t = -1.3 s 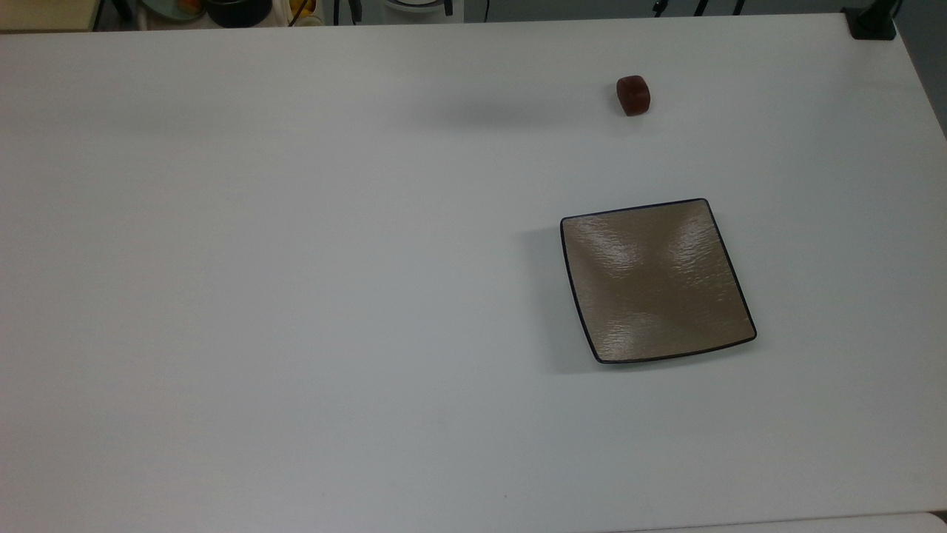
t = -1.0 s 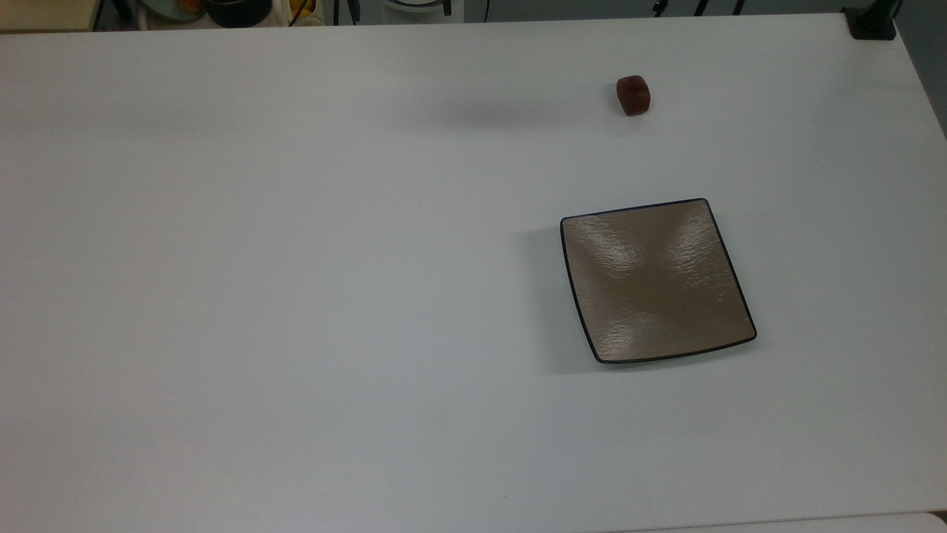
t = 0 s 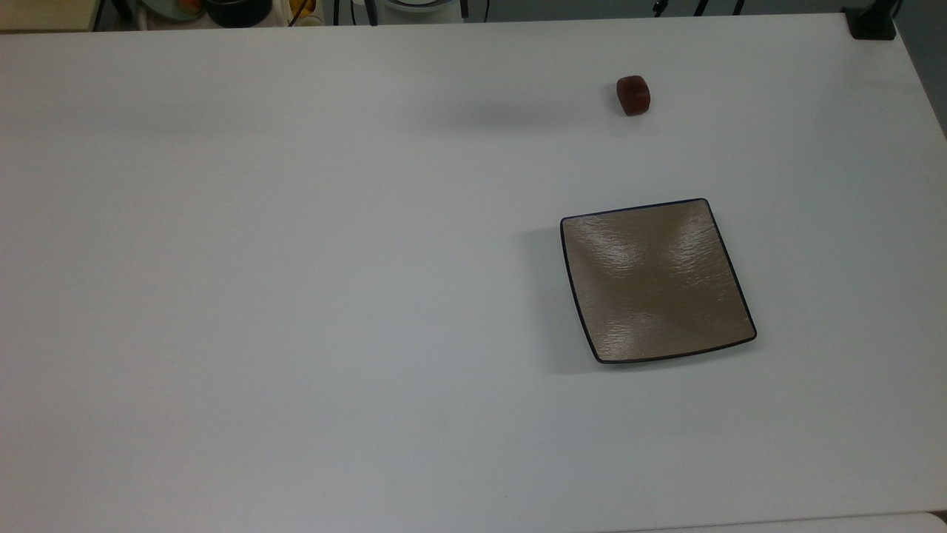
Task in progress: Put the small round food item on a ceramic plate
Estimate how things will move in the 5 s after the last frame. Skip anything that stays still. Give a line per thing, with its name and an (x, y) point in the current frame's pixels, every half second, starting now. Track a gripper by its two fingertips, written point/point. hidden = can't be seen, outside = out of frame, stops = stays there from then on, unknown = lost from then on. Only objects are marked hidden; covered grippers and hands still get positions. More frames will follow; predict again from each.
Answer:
small reddish-brown food piece: (633, 95) (633, 95) (633, 95) (633, 95) (633, 95) (633, 95) (634, 95) (639, 95) (639, 92) (640, 79) (642, 68)
black two-finger gripper: (374, 25)/(465, 18) (459, 28)/(547, 14) (577, 6)/(658, 0) (605, 25)/(677, 13) (618, 53)/(683, 37) (609, 88)/(668, 73) (612, 101)/(663, 87) (624, 101)/(654, 90) (629, 97)/(650, 88) (631, 82)/(651, 74) (630, 70)/(654, 61)

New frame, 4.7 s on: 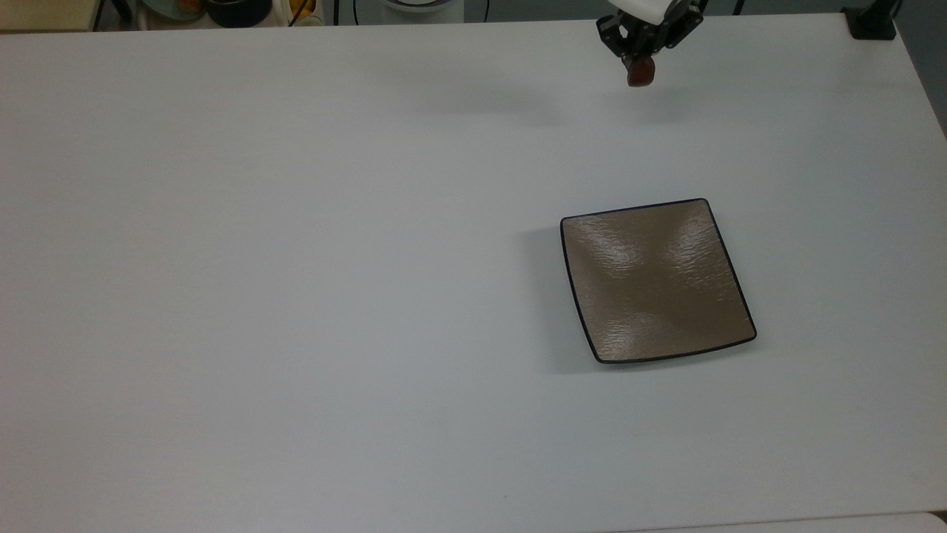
small reddish-brown food piece: (639, 67) (645, 69) (650, 126) (657, 207) (657, 268) (658, 283) (661, 293) stops
black two-finger gripper: (629, 70)/(651, 61) (632, 71)/(656, 61) (636, 126)/(661, 116) (642, 206)/(669, 195) (642, 268)/(669, 259) (640, 286)/(669, 275) (628, 294)/(681, 281) (615, 285)/(691, 272) (542, 190)/(633, 186) (426, 38)/(525, 49) outside

